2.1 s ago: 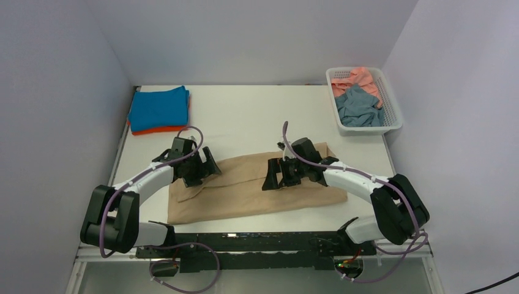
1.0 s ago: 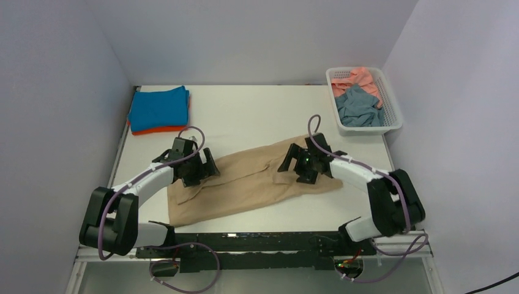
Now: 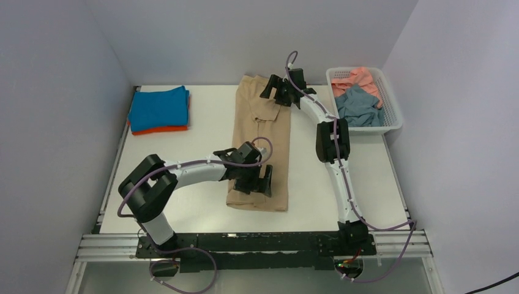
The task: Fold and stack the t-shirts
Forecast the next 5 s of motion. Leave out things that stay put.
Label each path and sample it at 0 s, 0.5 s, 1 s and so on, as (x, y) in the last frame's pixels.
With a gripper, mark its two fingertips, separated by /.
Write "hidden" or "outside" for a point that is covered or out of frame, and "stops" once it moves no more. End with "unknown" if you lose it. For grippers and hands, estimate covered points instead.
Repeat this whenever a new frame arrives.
tan t-shirt: (260, 144) (261, 144) (261, 144) (261, 144) (261, 145) (260, 146) (260, 144) (260, 138) (260, 132) (260, 128) (260, 125)
robot's left gripper: (250, 193)/(270, 195) (233, 212)/(253, 217) (216, 193)/(238, 194) (223, 200)/(232, 200) (229, 202)/(229, 202) (228, 203)/(228, 203) (223, 210)/(223, 210) (227, 191)/(227, 191) (234, 149)/(234, 149) (237, 129)/(237, 129) (238, 129)/(238, 129)
robot's right gripper: (261, 97)/(276, 103) (263, 97)/(279, 101) (270, 92)/(288, 93) (272, 155)/(292, 156) (271, 197)/(287, 197) (274, 207)/(281, 208) (281, 215)/(281, 216) (276, 197)/(276, 197) (280, 157)/(281, 158) (285, 139)/(285, 139) (284, 136)/(285, 136)

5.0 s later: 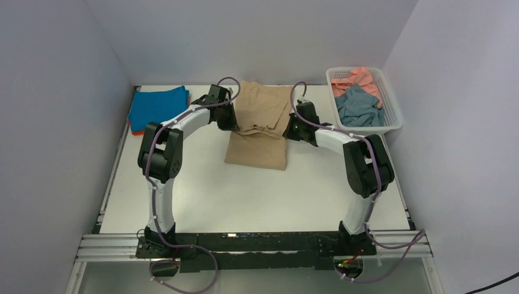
tan t-shirt: (260, 125) (260, 125) (260, 125) (260, 125) (261, 125) (262, 126) (261, 130) (260, 134) (256, 153) (254, 159) (254, 158)
robot's left gripper: (237, 129)/(239, 129) (223, 133)/(242, 129) (215, 160)/(234, 154) (218, 161)/(234, 156) (228, 161)/(232, 160) (231, 160)/(231, 160) (231, 160)/(231, 160) (229, 166)/(229, 166) (217, 182)/(217, 182) (212, 172)/(212, 172) (218, 143)/(218, 143)
robot's right gripper: (284, 135)/(284, 135) (275, 130)/(294, 134) (265, 139)/(282, 139) (258, 127)/(275, 126) (261, 124)/(278, 123) (276, 148)/(294, 151) (277, 163)/(288, 166) (281, 171)/(281, 171) (280, 193)/(280, 193) (282, 184)/(282, 184) (284, 163)/(284, 163)

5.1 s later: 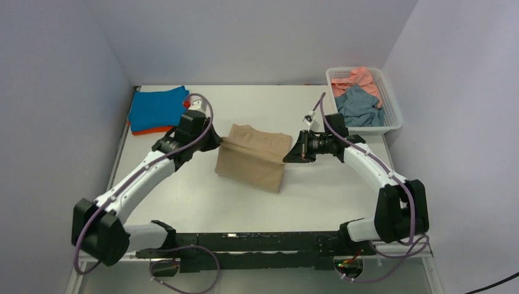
tan t-shirt: (254, 158) (255, 150) (256, 144) (256, 145) (258, 139) (259, 154) stops
robot's left gripper: (220, 139)/(220, 139) (228, 127)/(228, 127) (217, 113)/(236, 108) (237, 124)/(254, 120) (240, 123)/(256, 117) (232, 131)/(250, 126) (242, 163)/(259, 159) (238, 165)/(255, 161) (235, 136)/(254, 134) (233, 140)/(250, 136) (220, 132)/(240, 129)
robot's right gripper: (284, 160)/(284, 160) (286, 144)/(286, 144) (284, 123)/(297, 130) (262, 135)/(276, 138) (269, 121)/(281, 129) (270, 132)/(286, 138) (266, 162)/(280, 167) (271, 164)/(285, 169) (269, 137)/(284, 141) (267, 144)/(280, 150) (289, 129)/(306, 135)

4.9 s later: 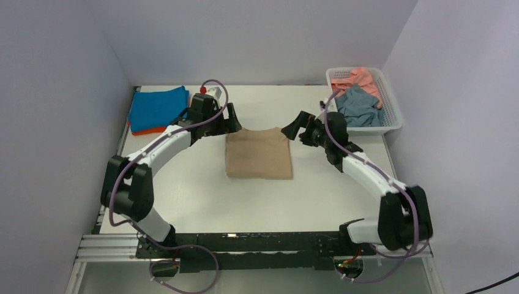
tan t-shirt: (259, 153) (259, 153) (268, 153) (242, 134) (214, 114) (191, 96) (183, 90) (174, 88) (167, 96) (163, 103) (160, 103)
robot's left gripper: (222, 131)/(241, 128) (220, 157)/(239, 153) (243, 153)/(246, 152) (229, 138)/(229, 138) (194, 107)/(195, 107) (176, 84)/(176, 84) (168, 74)/(168, 74) (166, 71)/(166, 71) (148, 83)/(148, 83) (127, 89)/(149, 91) (132, 89)/(155, 85)
robot's right gripper: (283, 130)/(299, 135) (312, 140)/(332, 148) (316, 146)/(337, 154) (316, 148)/(338, 156) (319, 148)/(341, 156) (320, 150)/(342, 158) (319, 152)/(341, 159) (319, 152)/(341, 159) (320, 153)/(342, 161) (320, 154)/(342, 161) (323, 149)/(344, 157)

